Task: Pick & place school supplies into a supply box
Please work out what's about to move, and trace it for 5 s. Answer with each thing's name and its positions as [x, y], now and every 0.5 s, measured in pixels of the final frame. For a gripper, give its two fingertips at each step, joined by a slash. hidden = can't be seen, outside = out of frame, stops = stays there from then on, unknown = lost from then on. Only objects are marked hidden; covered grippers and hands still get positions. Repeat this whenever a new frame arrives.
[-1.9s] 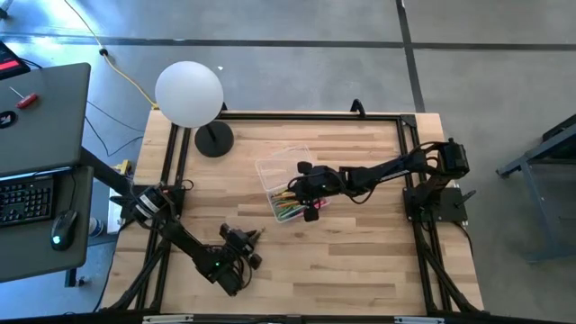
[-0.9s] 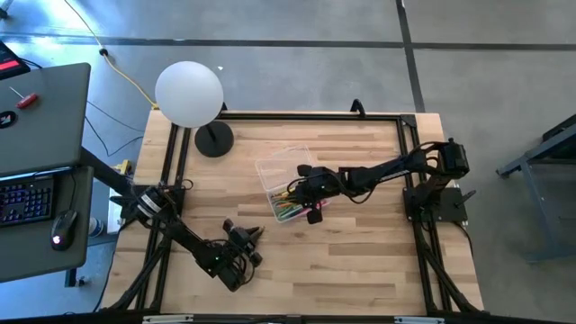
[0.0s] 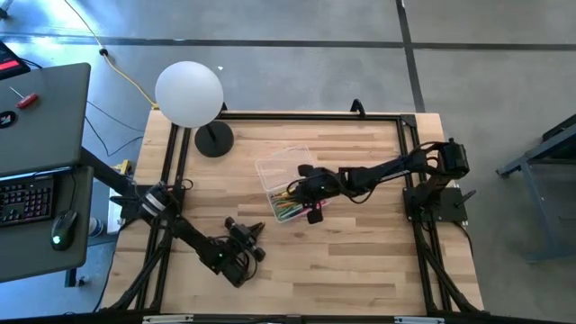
robot's left gripper: [260, 223]/[262, 224] [269, 202]/[271, 203] [297, 185]/[298, 186] [303, 186]/[306, 191] [278, 163]/[279, 164] [253, 160]/[253, 160] [254, 148]/[254, 148] [261, 151]/[261, 151] [273, 155]/[273, 155] [290, 151]/[290, 151] [286, 144]/[287, 144]
robot's right gripper: [290, 201]/[289, 197] [317, 190]/[317, 186] [329, 183]/[329, 178] [326, 181]/[327, 177] [324, 195]/[324, 191] [324, 203]/[323, 199] [326, 208]/[326, 208] [331, 213]/[331, 213] [334, 212]/[334, 212] [332, 215]/[332, 215] [331, 220]/[331, 220]

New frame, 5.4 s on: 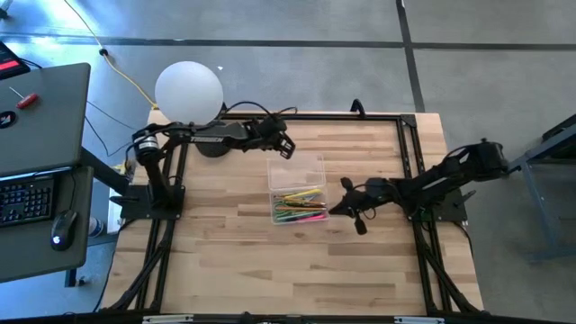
robot's left gripper: [283, 140]/[283, 140] [292, 147]/[292, 147] [296, 156]/[296, 156] [306, 146]/[306, 146] [264, 146]/[266, 148] [250, 172]/[250, 172] [255, 168]/[255, 168] [264, 169]/[264, 169] [274, 171]/[275, 171] [270, 175]/[270, 176] [273, 172]/[274, 173]
robot's right gripper: [329, 214]/[329, 214] [325, 212]/[325, 212] [321, 214]/[321, 214] [321, 214]/[321, 214] [321, 215]/[321, 215] [321, 214]/[321, 214] [321, 215]/[321, 215] [321, 214]/[321, 214] [322, 215]/[322, 215] [321, 213]/[321, 213] [320, 190]/[320, 189]

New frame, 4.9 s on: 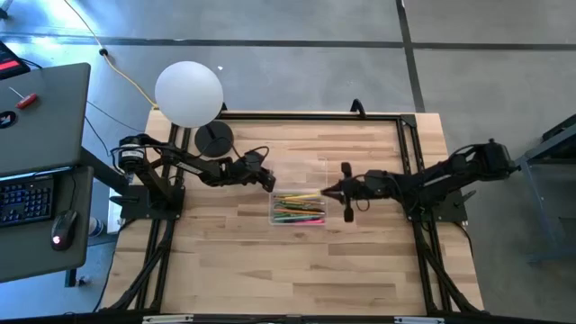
robot's left gripper: [273, 173]/[273, 173] [275, 171]/[276, 171] [278, 169]/[279, 169] [281, 169]/[281, 169] [282, 163]/[282, 163] [282, 160]/[282, 160] [298, 168]/[298, 168] [295, 202]/[295, 203] [288, 225]/[288, 225] [282, 239]/[282, 239] [281, 241]/[281, 241]
robot's right gripper: [320, 195]/[320, 194] [320, 168]/[321, 161] [320, 168]/[321, 159] [326, 172]/[327, 164] [331, 167]/[332, 161] [331, 167]/[332, 161] [332, 168]/[334, 162] [330, 168]/[331, 166] [331, 167]/[331, 167] [326, 171]/[326, 171] [328, 157]/[328, 157]

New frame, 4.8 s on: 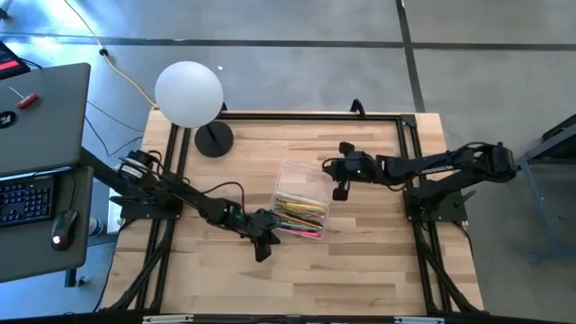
clear plastic supply box with pens: [302, 200] [303, 200] [304, 200] [306, 202] [305, 206] [305, 210] [305, 213] stops
robot's left gripper: [280, 243]/[280, 243] [281, 239]/[281, 239] [282, 230]/[282, 230] [282, 228]/[282, 228] [284, 225]/[284, 225] [287, 223]/[287, 223] [288, 220]/[288, 220] [288, 211]/[288, 211] [291, 211]/[291, 211] stops
robot's right gripper: [322, 170]/[322, 170] [332, 159]/[332, 159] [326, 170]/[326, 170] [324, 172]/[324, 172] [320, 187]/[320, 187] [315, 201]/[315, 201] [316, 211]/[316, 211] [315, 215]/[315, 215] [315, 215]/[315, 215] [314, 213]/[314, 213] [308, 213]/[308, 213]

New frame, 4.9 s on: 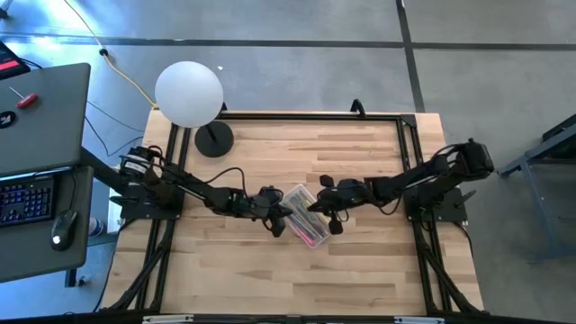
robot's left gripper: [291, 215]/[291, 215] [291, 214]/[291, 214] [278, 229]/[278, 229] [284, 225]/[284, 225] [286, 219]/[286, 219] [285, 218]/[285, 218] [285, 218]/[285, 218] [286, 220]/[286, 220] [294, 225]/[294, 225] [294, 235]/[294, 235] [288, 241]/[288, 241]
robot's right gripper: [307, 211]/[307, 211] [306, 217]/[306, 217] [305, 216]/[305, 216] [304, 216]/[304, 216] [305, 218]/[305, 218] [305, 214]/[305, 214] [326, 200]/[326, 200] [318, 208]/[318, 208] stops

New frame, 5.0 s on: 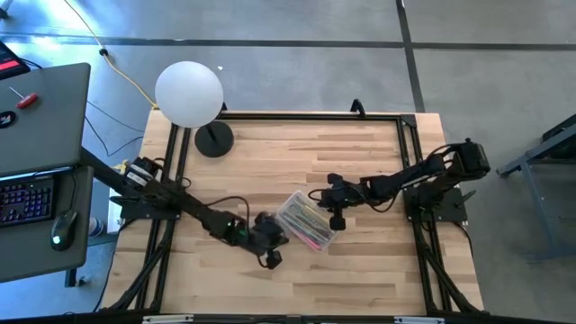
clear plastic supply box with pens: [308, 221] [308, 221] [308, 221] [307, 221] [306, 222] [305, 222] [304, 222] [305, 221] [306, 216] [306, 211] [306, 209]
robot's left gripper: [288, 241]/[288, 241] [295, 232]/[295, 232] [297, 227]/[297, 227] [300, 214]/[300, 214] [293, 228]/[293, 228] [294, 221]/[294, 221] [275, 191]/[275, 191] [281, 195]/[282, 195] [280, 209]/[280, 209] [280, 215]/[280, 215] [264, 208]/[264, 208]
robot's right gripper: [317, 207]/[317, 207] [317, 206]/[317, 206] [319, 204]/[319, 204] [310, 225]/[310, 225] [309, 234]/[309, 234] [311, 232]/[311, 232] [321, 249]/[321, 249] [314, 256]/[314, 256] [327, 236]/[327, 236] [337, 219]/[337, 219] [342, 221]/[342, 221]

